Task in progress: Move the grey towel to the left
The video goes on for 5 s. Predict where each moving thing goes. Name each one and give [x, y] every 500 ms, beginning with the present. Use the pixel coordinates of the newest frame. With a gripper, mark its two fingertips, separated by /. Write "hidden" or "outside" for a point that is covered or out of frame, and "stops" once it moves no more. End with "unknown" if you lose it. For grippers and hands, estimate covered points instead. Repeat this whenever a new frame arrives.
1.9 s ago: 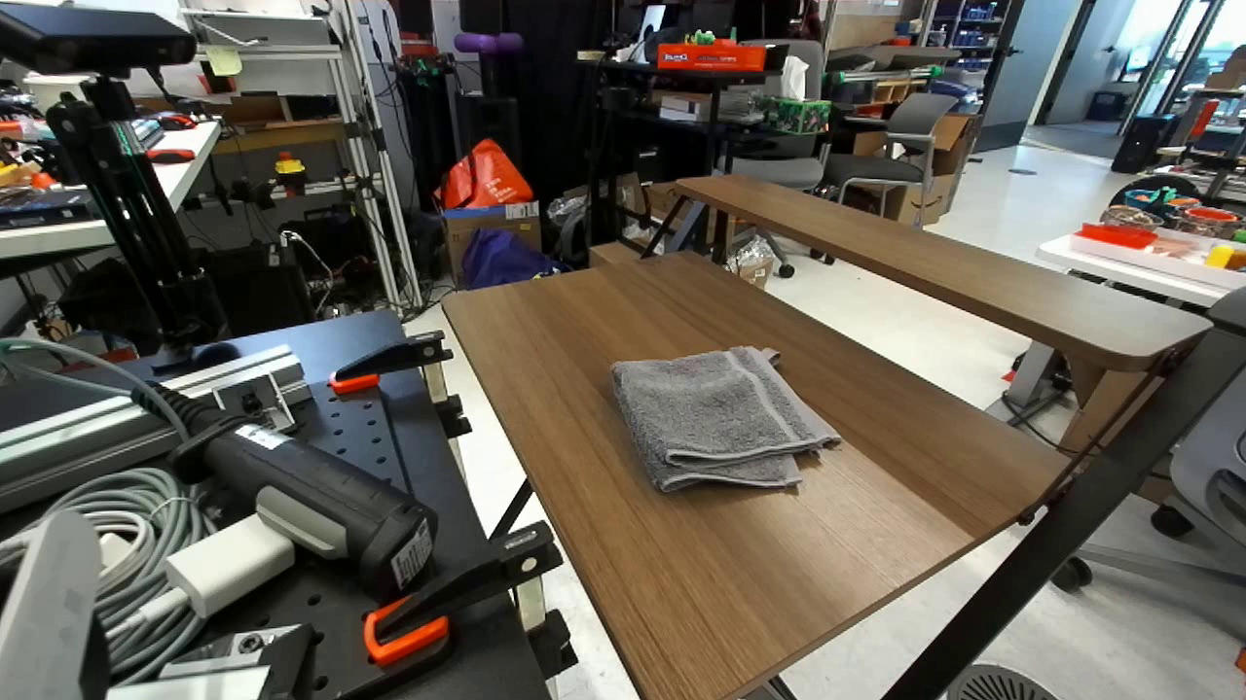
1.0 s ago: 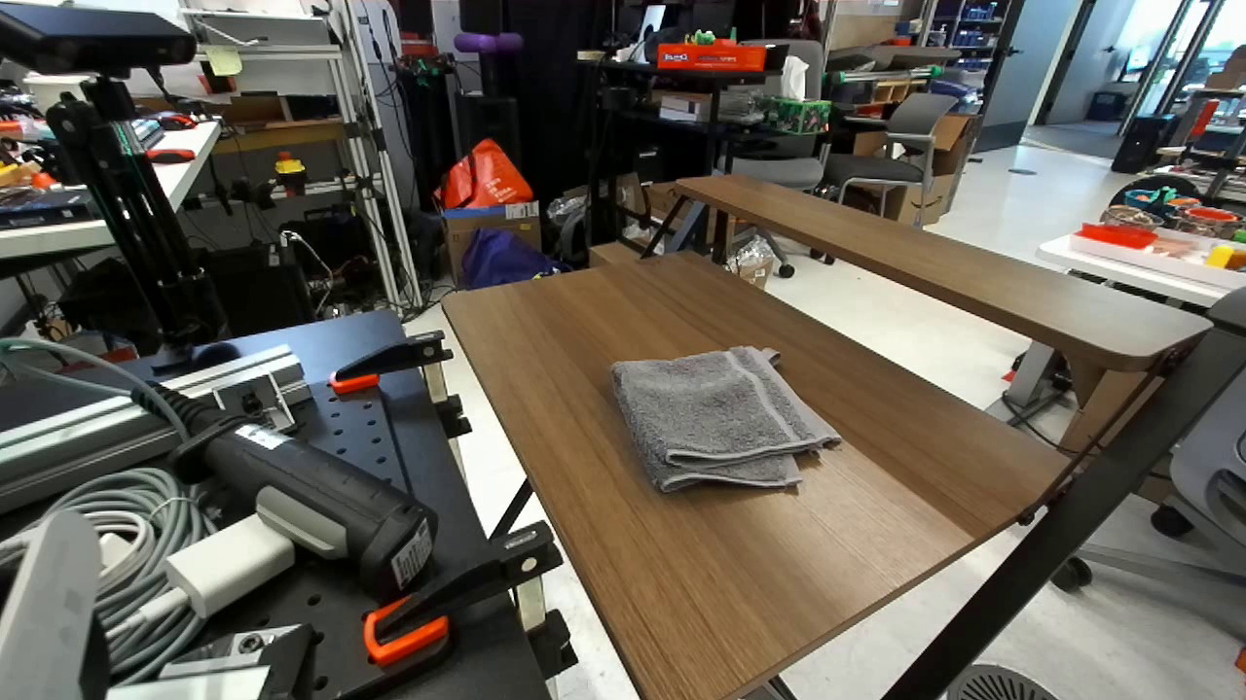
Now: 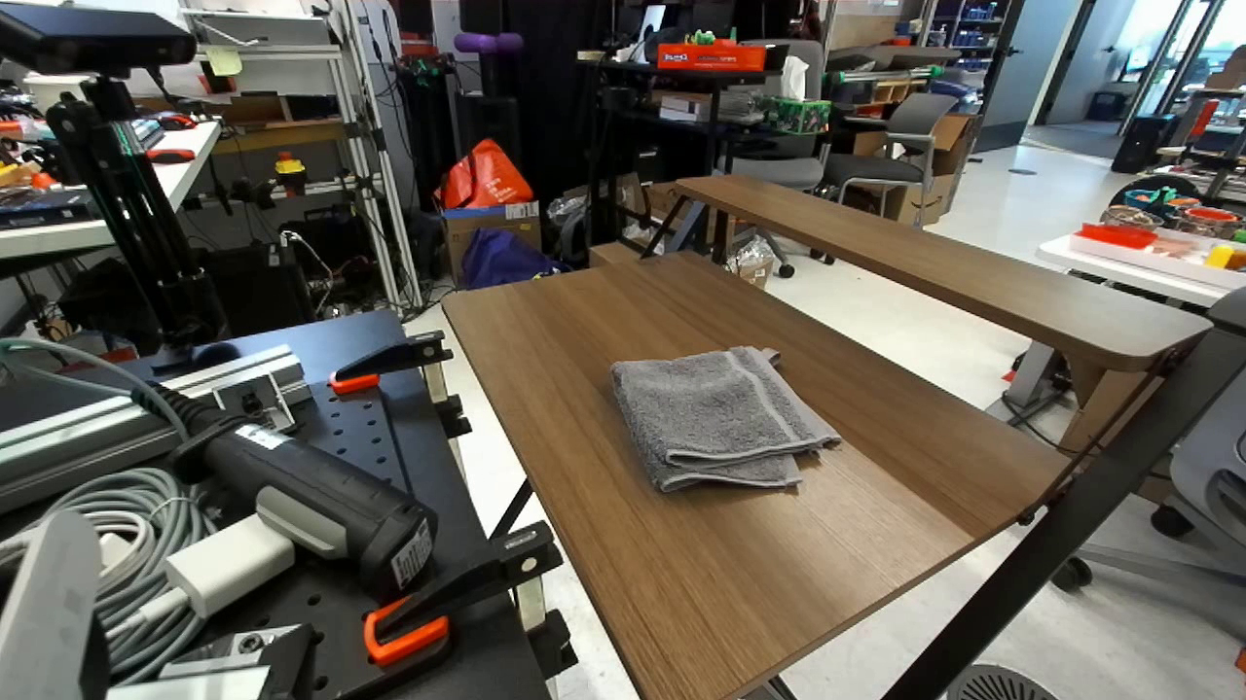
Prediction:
gripper: [483, 28]/[421, 29] [483, 28]/[421, 29] [483, 28]/[421, 29] [483, 28]/[421, 29] [483, 28]/[421, 29] [483, 28]/[421, 29] [483, 28]/[421, 29] [482, 31]/[422, 32] [532, 104]/[474, 93] [642, 226]/[582, 198] [698, 325]/[643, 279]

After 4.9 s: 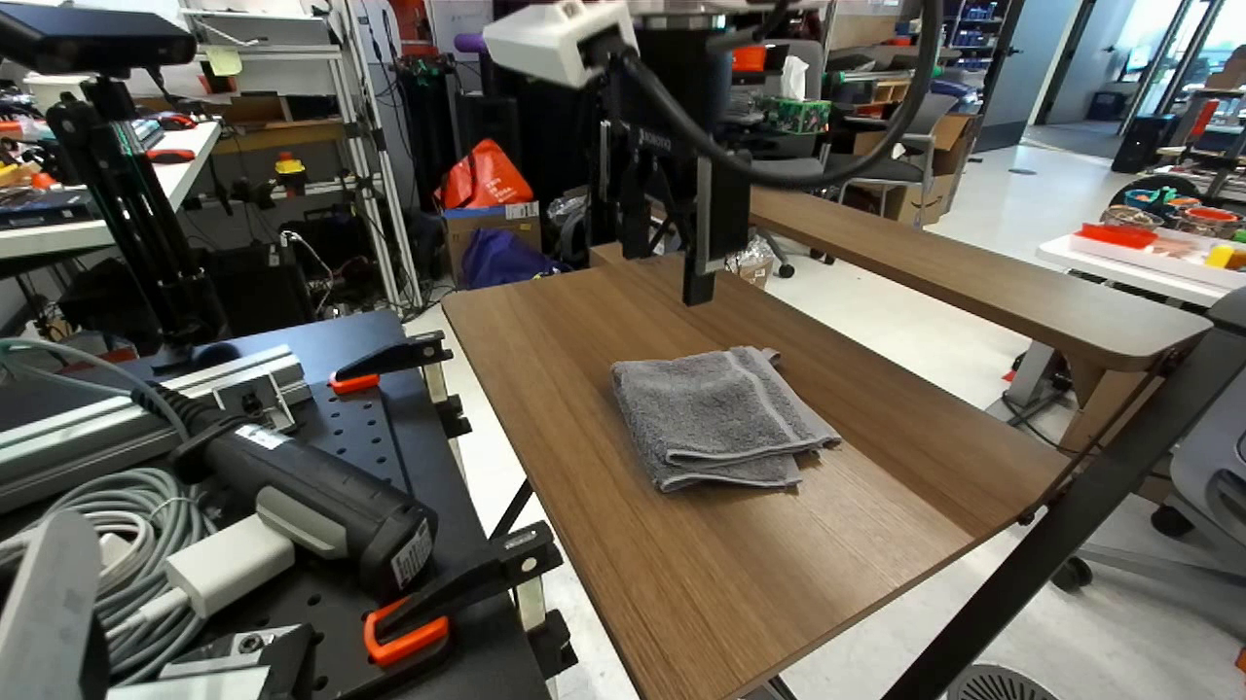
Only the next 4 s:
grey towel: [716, 414] [716, 414] [716, 414] [716, 414] [688, 386] [652, 353] [611, 328] [585, 314] [578, 313]
gripper: [696, 300]/[638, 259] [695, 373]/[646, 322] [708, 424]/[663, 365] [715, 452]/[673, 392] [701, 431]/[659, 379] [664, 386]/[619, 347] [627, 360]/[579, 332] [605, 343]/[556, 320] [604, 307]/[551, 288]

